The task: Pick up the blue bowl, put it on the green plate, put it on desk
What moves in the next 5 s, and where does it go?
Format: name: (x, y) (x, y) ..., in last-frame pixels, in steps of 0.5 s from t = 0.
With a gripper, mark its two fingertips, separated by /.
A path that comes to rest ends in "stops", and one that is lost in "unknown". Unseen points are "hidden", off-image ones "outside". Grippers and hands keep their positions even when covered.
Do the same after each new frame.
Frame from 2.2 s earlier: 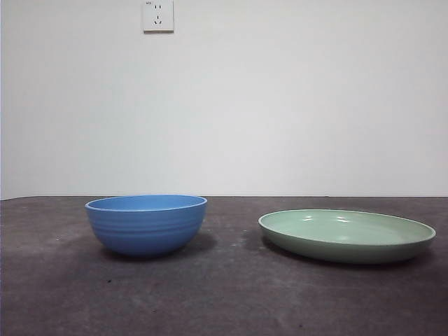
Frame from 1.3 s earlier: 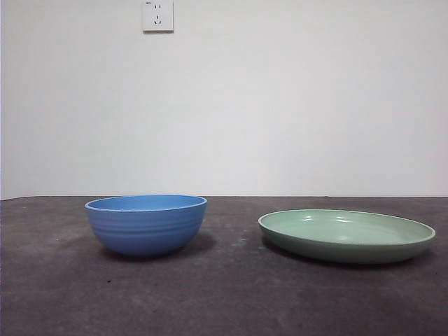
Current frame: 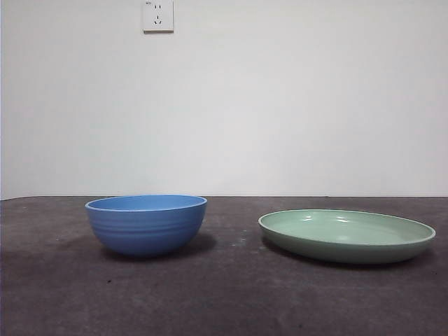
blue bowl: (146, 225) (146, 225) (146, 225) (146, 225) (146, 225) (146, 225) (146, 225) (147, 225) (148, 223) (198, 134) (258, 110)
left gripper: outside (1, 17)/(2, 13) (9, 24)/(25, 4) (27, 72)/(73, 22) (66, 115)/(118, 91) (79, 180)/(131, 168) (87, 213)/(128, 206) (93, 215)/(119, 212) (99, 209)/(110, 212) (146, 127)/(157, 127) (206, 112)/(217, 111)

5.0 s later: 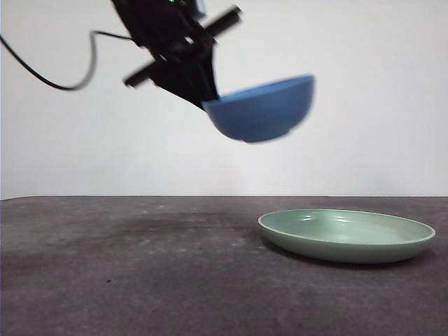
blue bowl: (260, 109) (314, 162) (335, 199) (332, 210) (336, 216) stops
left gripper: (209, 112)/(219, 111) (260, 160)/(270, 160) (281, 194)/(290, 194) (279, 204)/(288, 204) (277, 212)/(296, 207) (269, 194)/(297, 187) (240, 86)/(268, 74) outside (144, 10)/(169, 0) (126, 37)/(149, 5) (115, 52)/(137, 7)

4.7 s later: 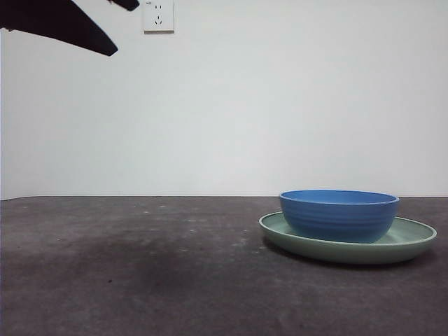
blue bowl: (339, 218) (339, 218) (339, 218) (339, 218) (339, 218) (337, 216) (326, 207) (290, 159) (217, 172) (202, 201) (202, 218)
green plate: (347, 236) (347, 236) (347, 236) (347, 236) (347, 236) (346, 234) (337, 226) (298, 179) (225, 192) (210, 222) (209, 238)
right gripper: outside outside outside (410, 167)/(447, 178) (401, 208)/(432, 219) (401, 224)/(417, 223) (396, 208)/(407, 208) (361, 168)/(370, 167) (294, 178)/(304, 178) (276, 203)/(293, 209) (280, 179)/(304, 191)

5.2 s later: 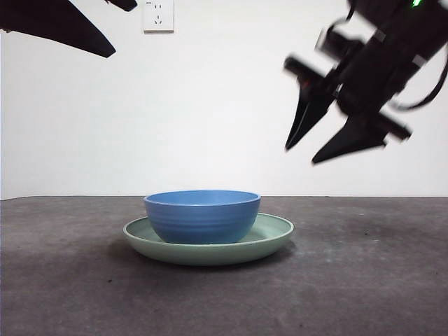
left gripper: (112, 55)/(134, 8) (112, 55)/(134, 8) (112, 55)/(134, 8) (112, 54)/(133, 9) (116, 46)/(130, 18) (120, 36)/(125, 29) (120, 36)/(125, 29) outside outside outside outside
right gripper: (287, 149)/(314, 162) (330, 45)/(356, 69) (383, 3)/(405, 46) (384, 1)/(403, 42) (387, 9)/(400, 35) (390, 19)/(395, 25) stops

